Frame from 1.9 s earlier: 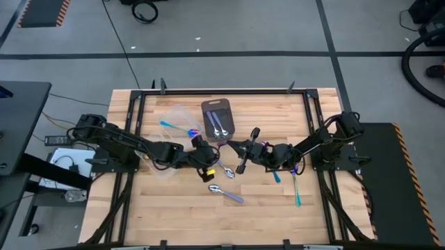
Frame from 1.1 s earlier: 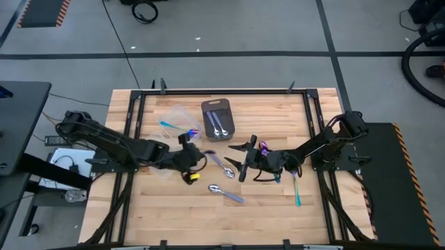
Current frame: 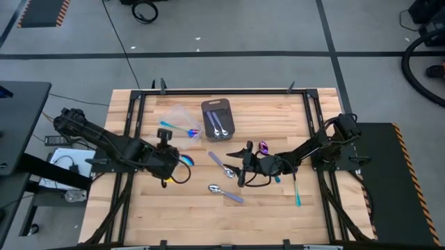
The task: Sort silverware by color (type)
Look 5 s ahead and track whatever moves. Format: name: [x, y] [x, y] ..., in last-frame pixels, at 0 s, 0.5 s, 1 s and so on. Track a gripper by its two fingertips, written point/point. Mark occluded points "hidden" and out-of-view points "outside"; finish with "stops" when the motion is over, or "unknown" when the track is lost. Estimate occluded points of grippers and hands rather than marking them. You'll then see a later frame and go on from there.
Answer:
iridescent spoon with teal handle: [172, 156] [176, 148] [180, 141] [183, 134] [180, 132] [178, 129] stops
robot's left gripper: [175, 149]/[175, 150] [173, 144]/[173, 144] [176, 132]/[176, 133] [184, 129]/[184, 129] [180, 127]/[180, 127] [170, 122]/[170, 123] [170, 125]/[170, 126] [170, 123]/[170, 128] [183, 127]/[184, 134] [194, 150]/[195, 156] [193, 164]/[195, 171]

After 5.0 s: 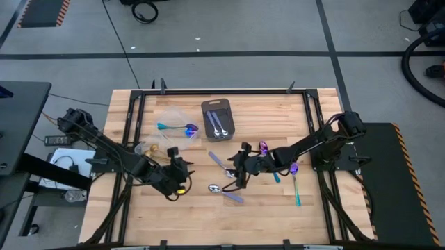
iridescent spoon with teal handle: [270, 162] [270, 162] [270, 162] [270, 162] [270, 162] [271, 162] [271, 162] [272, 162] [258, 160] [245, 159] [227, 158]
robot's right gripper: [226, 170]/[228, 160] [232, 170]/[234, 161] [231, 171]/[233, 162] [237, 168]/[239, 160] [255, 159]/[258, 150] [266, 162]/[271, 153] [268, 162]/[272, 156] [267, 160]/[267, 159] [259, 159]/[259, 158] [243, 158]/[243, 158] [225, 157]/[225, 157]

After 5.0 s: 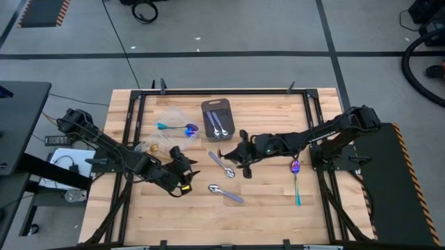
iridescent spoon with teal handle: [227, 158] [220, 161] [215, 165] [213, 167] [213, 167] [213, 165] [212, 165] [211, 165] [207, 162] [194, 154] [182, 145]
robot's left gripper: [197, 162]/[200, 171] [210, 163]/[212, 174] [211, 166]/[214, 177] [209, 168]/[212, 178] [213, 165]/[215, 175] [218, 164]/[219, 170] [218, 165]/[218, 167] [216, 164]/[217, 167] [212, 162]/[213, 164] [202, 154]/[202, 156] [189, 141]/[190, 143]
robot's right gripper: [225, 157]/[225, 157] [219, 159]/[219, 158] [213, 165]/[213, 165] [213, 167]/[213, 167] [212, 167]/[212, 167] [212, 166]/[212, 165] [212, 166]/[212, 162] [214, 168]/[214, 157] [216, 166]/[217, 152] [220, 165]/[221, 151] [220, 165]/[222, 152]

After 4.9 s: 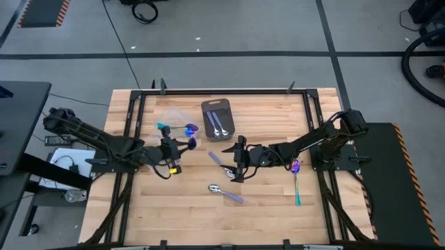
iridescent spoon with teal handle: [183, 147] [177, 135] [175, 130] [174, 128] [174, 128] [175, 128] [180, 125] stops
robot's left gripper: [192, 144]/[192, 146] [179, 129]/[180, 131] [172, 122]/[172, 123] [168, 122]/[168, 124] [161, 123]/[160, 125] [164, 122]/[163, 123] [165, 125]/[164, 127] [174, 120]/[174, 127] [182, 127]/[184, 133] [192, 145]/[194, 152] [198, 155]/[200, 162]
robot's right gripper: [220, 165]/[222, 152] [220, 167]/[221, 153] [221, 169]/[221, 155] [221, 169]/[221, 155] [221, 169]/[221, 156] [221, 169]/[221, 156] [220, 169]/[221, 156] [221, 170]/[221, 156] [221, 170]/[222, 156] [222, 170]/[223, 157] [230, 175]/[231, 163]

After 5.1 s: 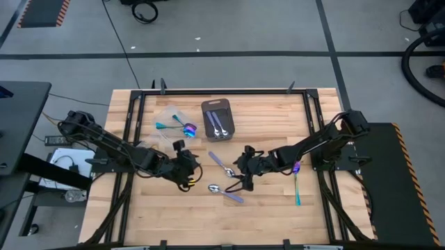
iridescent spoon with turquoise handle: [296, 182] [296, 182] [296, 182] [296, 182] [296, 182] [297, 182] [293, 181] [276, 175] [258, 168] [242, 160] [233, 156]
robot's left gripper: [199, 157]/[200, 164] [200, 158]/[202, 165] [202, 158]/[203, 165] [201, 157]/[203, 164] [202, 154]/[203, 161] [201, 154]/[203, 161] [209, 174]/[208, 182] [206, 178]/[206, 185] [210, 177]/[211, 184] [212, 174]/[214, 181] [215, 167]/[217, 174]
robot's right gripper: [231, 176]/[233, 164] [249, 174]/[251, 162] [273, 168]/[278, 158] [289, 180]/[296, 173] [293, 182]/[299, 176] [294, 183]/[297, 180] [293, 180]/[293, 179] [273, 175]/[274, 175] [253, 165]/[253, 165] [242, 156]/[242, 156] [230, 154]/[230, 153]

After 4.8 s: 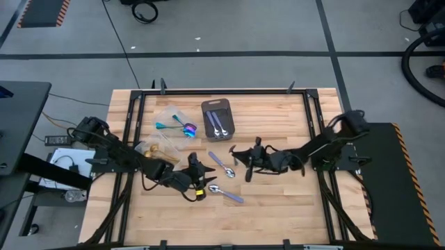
iridescent spoon with turquoise handle: [234, 156] [232, 157] [228, 159] [227, 160] [225, 161] [216, 161] [207, 160] [196, 151] [185, 140] [175, 128] [175, 126]
robot's left gripper: [215, 170]/[217, 177] [215, 165]/[217, 172] [218, 158]/[222, 169] [227, 159]/[229, 167] [229, 164]/[229, 165] [228, 164]/[228, 164] [217, 161]/[217, 162] [197, 151]/[197, 152] [180, 134]/[180, 135] [168, 123]/[168, 123] [167, 122]/[167, 123]
robot's right gripper: [233, 154]/[233, 153] [230, 155]/[230, 154] [227, 159]/[227, 158] [226, 160]/[226, 159] [224, 162]/[224, 161] [224, 166]/[225, 162] [228, 170]/[230, 158] stops

